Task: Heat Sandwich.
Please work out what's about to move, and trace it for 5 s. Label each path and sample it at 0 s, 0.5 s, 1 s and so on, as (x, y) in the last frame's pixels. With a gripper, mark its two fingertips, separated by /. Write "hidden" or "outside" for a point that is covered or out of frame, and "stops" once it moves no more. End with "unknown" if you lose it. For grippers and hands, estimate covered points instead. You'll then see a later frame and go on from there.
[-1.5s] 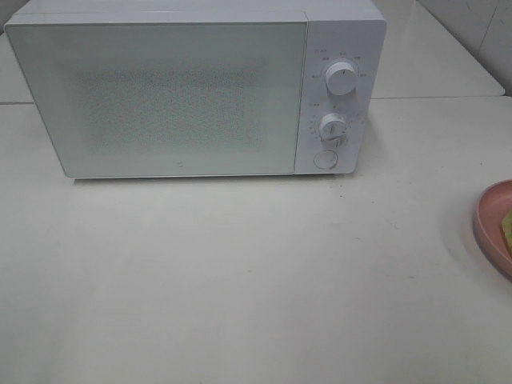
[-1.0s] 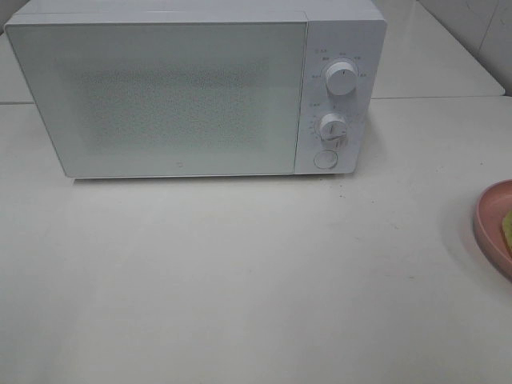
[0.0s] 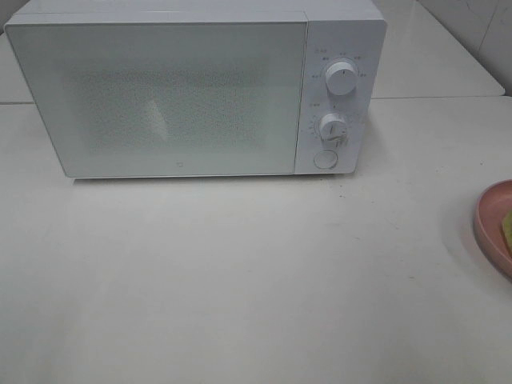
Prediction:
black robot gripper: outside outside outside (494, 120)/(499, 117) (410, 134)/(414, 131) (374, 162)/(379, 160) (355, 179)/(360, 178) (357, 177)/(362, 179) (373, 174)/(375, 179) (378, 186)/(378, 192) (373, 187)/(374, 194)

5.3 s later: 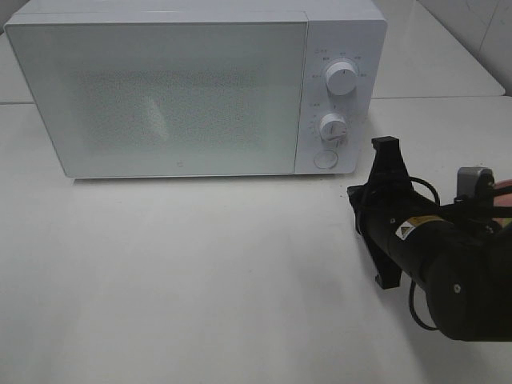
white microwave door: (166, 98) (166, 98) (166, 98) (166, 98) (160, 109) (149, 128) (139, 146) (124, 161) (106, 174) (88, 186) (85, 189)
black robot gripper: (353, 190)/(354, 196) (328, 166)/(329, 171) (322, 162)/(322, 168) (324, 159)/(325, 165) (324, 158)/(325, 163) (324, 158)/(324, 163) (323, 158)/(323, 163) (323, 160)/(324, 166) (323, 164)/(324, 170) (323, 169)/(325, 174) (332, 184)/(335, 190)

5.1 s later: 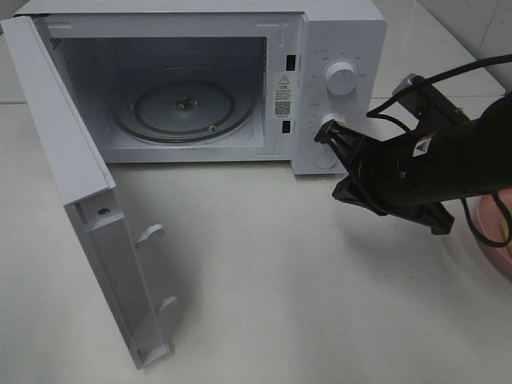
black robot gripper: (334, 189)/(338, 194) (372, 255)/(390, 252) (432, 261)/(472, 252) (467, 252)/(508, 243) (474, 240)/(510, 231) (454, 240)/(510, 232) (451, 254)/(510, 240) (448, 264)/(506, 246) (479, 258)/(498, 248) (489, 259)/(499, 250) (498, 261)/(507, 252)

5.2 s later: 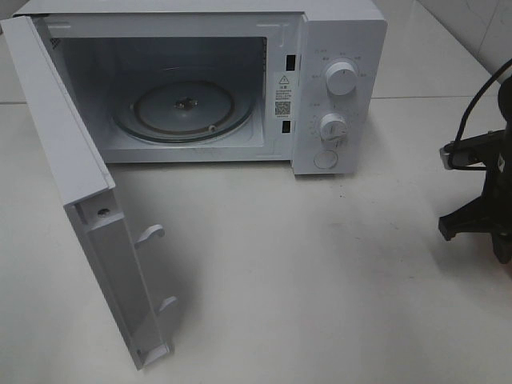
pink plate: (510, 227) hidden (510, 217) (509, 224) (488, 235) (448, 245) (396, 242) (351, 228) (332, 215) (322, 208) (315, 196)
sandwich: hidden hidden hidden hidden (498, 224) (462, 229) (409, 227) (360, 216) (335, 202) (321, 193) (315, 181)
black robot gripper: (502, 262)/(510, 253) (505, 254)/(510, 246) (498, 255)/(508, 244) (497, 259)/(507, 240) (480, 266)/(493, 237) (463, 260)/(476, 224) (428, 243)/(436, 205) (389, 228)/(388, 191) (375, 209)/(369, 173) (368, 196)/(359, 160) (361, 182)/(352, 148)

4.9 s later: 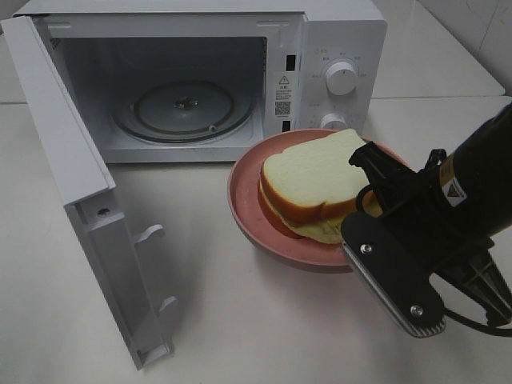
pink plate: (322, 200) (288, 178) (236, 161) (215, 149) (198, 134) (190, 128) (189, 120) (188, 114) (187, 109) (187, 105) (188, 110)
sandwich: (322, 186) (288, 165) (238, 148) (219, 138) (203, 124) (194, 119) (193, 112) (193, 106) (192, 102) (192, 98) (194, 103)
black robot gripper: (367, 186)/(359, 152) (334, 164)/(326, 131) (278, 147)/(270, 116) (252, 132)/(244, 101) (228, 116)/(221, 86) (213, 110)/(207, 83) (207, 109)/(203, 85) (204, 107)/(201, 85) (203, 104)/(201, 83) (203, 102)/(201, 81) (201, 117)/(201, 86)

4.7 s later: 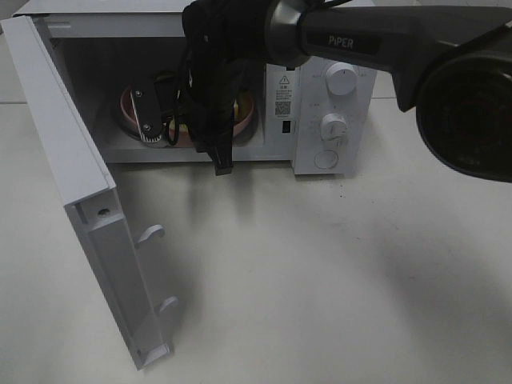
black robot gripper: (203, 106)/(202, 86) (200, 123)/(201, 86) (198, 140)/(200, 86) (199, 147)/(206, 79) (213, 155)/(221, 69) (240, 169)/(254, 57) (280, 195)/(308, 67) (330, 229)/(374, 91) (405, 248)/(458, 146) outside outside

